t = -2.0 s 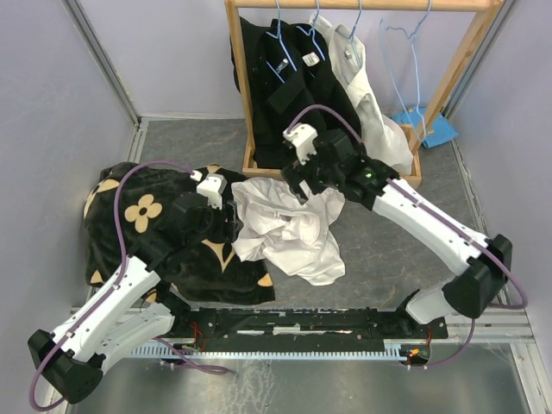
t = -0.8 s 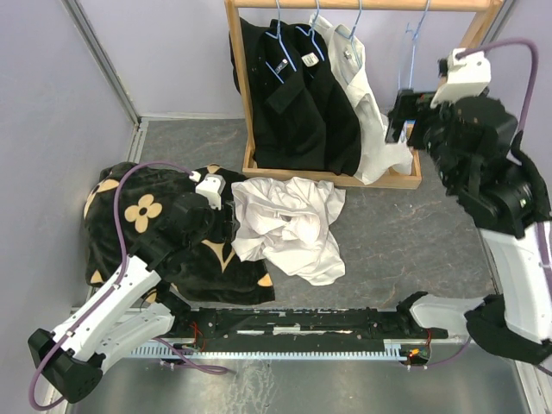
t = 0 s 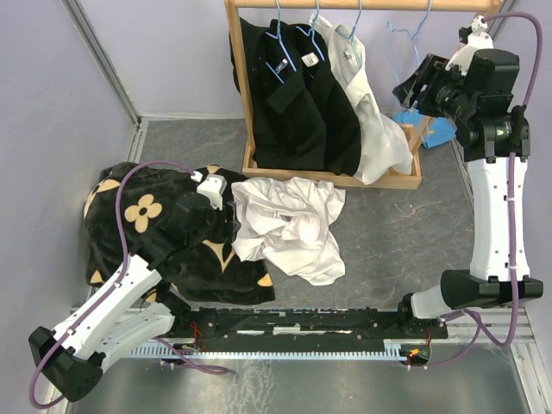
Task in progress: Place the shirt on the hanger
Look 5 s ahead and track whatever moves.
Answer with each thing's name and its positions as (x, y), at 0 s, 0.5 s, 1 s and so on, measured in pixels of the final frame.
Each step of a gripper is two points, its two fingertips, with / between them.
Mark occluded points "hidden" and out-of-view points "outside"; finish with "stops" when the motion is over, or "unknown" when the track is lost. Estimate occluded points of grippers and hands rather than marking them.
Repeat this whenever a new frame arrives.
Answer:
blue wire hanger: (409, 66) (403, 66) (401, 64) (404, 63) (411, 67) (416, 66) (421, 66) (432, 125) (415, 176) (357, 215) (341, 230)
robot's left gripper: (218, 220)/(239, 224) (218, 220)/(239, 224) (219, 220)/(240, 225) (220, 221)/(240, 225) (220, 221)/(241, 226) (220, 221)/(241, 226) (221, 221)/(241, 226) (216, 216)/(237, 221) (209, 190)/(236, 203) (208, 185)/(234, 211) (215, 188)/(238, 216)
robot's right gripper: (397, 90)/(418, 95) (390, 89)/(410, 90) (415, 64)/(449, 66) (391, 97)/(410, 99) (404, 85)/(412, 85) (408, 84)/(408, 84) (421, 78)/(421, 78) (441, 141)/(441, 141) (419, 196)/(419, 196) (368, 233)/(368, 233) (357, 242)/(357, 242)

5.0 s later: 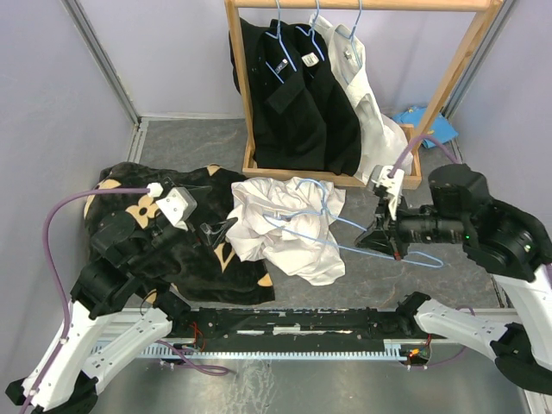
blue wire hanger: (340, 232) (330, 233) (320, 237) (314, 239) (307, 230) (304, 227) (306, 235) (312, 240) (318, 243) (312, 241) (307, 237)
robot's left gripper: (214, 188)/(238, 216) (224, 191)/(245, 219) (238, 199)/(256, 226) (259, 204)/(269, 233) (260, 223)/(260, 223) (262, 226)/(262, 226) (261, 230)/(261, 230) (261, 228)/(262, 234) (256, 215)/(263, 239) (269, 235)/(269, 237) (267, 236)/(267, 236)
robot's right gripper: (355, 242)/(355, 242) (344, 248)/(344, 248) (333, 247)/(333, 247) (326, 249)/(326, 249) (317, 245)/(317, 244) (317, 237)/(323, 221) (323, 241)/(326, 232) (329, 241)/(329, 241) (339, 246)/(339, 246) (327, 246)/(327, 246) (326, 256)/(329, 246)

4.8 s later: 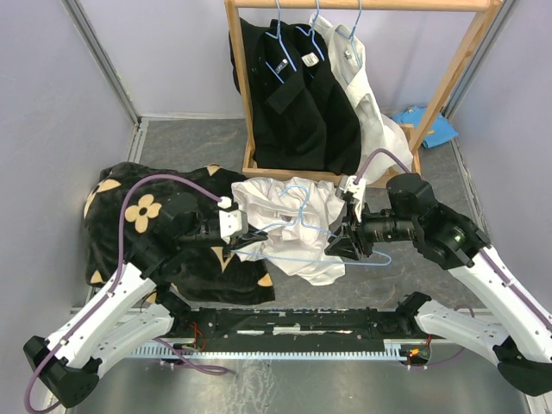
blue wire hanger: (307, 236) (311, 236) (323, 230) (340, 232) (349, 235) (345, 234) (329, 217) (321, 208) (319, 208) (317, 209) (321, 214)
robot's left gripper: (268, 236)/(268, 236) (267, 235)/(267, 237) (249, 202)/(264, 224) (232, 213)/(258, 215) (236, 201)/(260, 200) (238, 218)/(265, 222) (239, 217)/(265, 221) (246, 210)/(266, 211) (236, 203)/(264, 204) (246, 200)/(261, 202) (250, 200)/(251, 200)
robot's right gripper: (325, 252)/(328, 242) (328, 252)/(328, 252) (343, 247)/(343, 247) (354, 252)/(354, 252) (372, 254)/(372, 254) (358, 257)/(358, 257) (340, 240)/(340, 240) (334, 223)/(334, 223) (331, 227)/(331, 227) (328, 226)/(328, 226) (330, 230)/(330, 230)

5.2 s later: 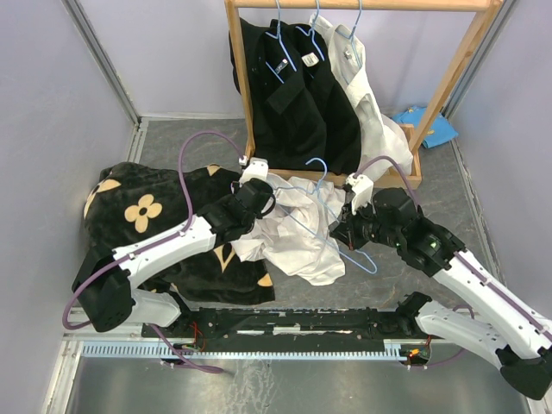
blue wire hanger: (323, 216) (317, 221) (319, 225) (328, 227) (316, 229) (297, 228) (291, 223) (299, 223) (304, 237) (309, 253) (307, 258)
white collared shirt: (291, 225) (291, 226) (290, 228) (290, 229) (286, 228) (281, 227) (278, 226) (278, 226) (276, 231) (283, 235) (286, 235)
robot's left gripper: (250, 200)/(250, 200) (251, 203)/(251, 203) (266, 202)/(266, 202) (276, 205)/(276, 205) (273, 216)/(273, 216) (282, 232)/(282, 232) (287, 229)/(296, 241) (216, 180)/(244, 212) (249, 195)/(262, 234) (276, 216)/(278, 241) (281, 239)/(281, 241)
robot's right gripper: (331, 233)/(331, 233) (321, 239)/(321, 239) (327, 242)/(327, 242) (337, 245)/(337, 245) (325, 246)/(325, 246) (304, 242)/(304, 242) (301, 237)/(301, 237) (308, 236)/(308, 236) (315, 252)/(315, 252) (322, 270)/(322, 270) (325, 275)/(325, 275)

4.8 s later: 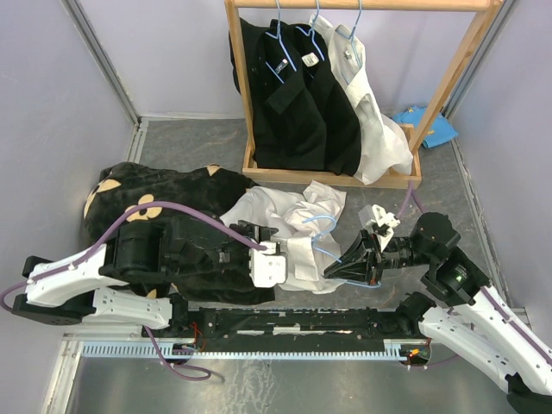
blue wire hanger: (310, 258) (302, 257) (274, 222) (274, 207) (280, 209) (281, 210) (284, 216) (289, 221) (297, 227) (297, 208) (308, 189)
white collared shirt: (286, 235) (286, 235) (278, 241) (278, 238) (283, 237) (284, 238) (282, 239) (288, 242) (296, 242) (314, 232) (328, 232)
robot's left gripper: (278, 232)/(278, 248) (273, 237)/(273, 237) (237, 217)/(237, 217) (237, 205)/(237, 205) (244, 207)/(244, 207) (246, 208)/(246, 208) (243, 214)/(243, 214) (247, 219)/(247, 219) (251, 225)/(251, 225) (254, 205)/(254, 205) (277, 173)/(277, 173)
robot's right gripper: (324, 274)/(324, 274) (331, 265)/(332, 255) (359, 255)/(371, 242) (329, 244)/(341, 241) (318, 233)/(326, 231) (310, 242)/(311, 242) (352, 225)/(352, 225) (363, 223)/(363, 223) (378, 220)/(378, 220) (384, 197)/(384, 197) (409, 176)/(409, 176)

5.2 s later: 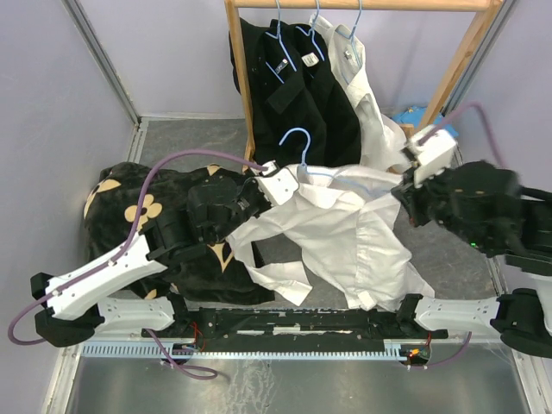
blue wire hanger: (312, 183) (299, 207) (302, 184) (300, 152) (295, 147) (288, 166) (283, 183) (282, 194) (280, 198) (276, 196) (279, 189)
white collared shirt: (332, 233) (326, 248) (333, 235) (334, 209) (327, 206) (316, 227) (308, 243) (307, 248) (306, 248) (307, 245) (312, 236)
robot's left gripper: (277, 175)/(277, 175) (264, 198)/(264, 198) (269, 185)/(269, 185) (267, 133)/(267, 133) (263, 137)/(263, 137) (255, 161)/(255, 161) (250, 168)/(250, 168) (254, 177)/(254, 177) (251, 179)/(251, 179) (246, 179)/(246, 179) (243, 175)/(243, 175)
robot's right gripper: (392, 189)/(392, 189) (344, 215)/(344, 215) (300, 211)/(300, 211) (425, 132)/(425, 132) (354, 169)/(354, 169) (358, 181)/(358, 181) (364, 221)/(380, 206) (356, 209)/(380, 185) (359, 218)/(369, 207) (370, 205)/(370, 205) (379, 183)/(379, 183)

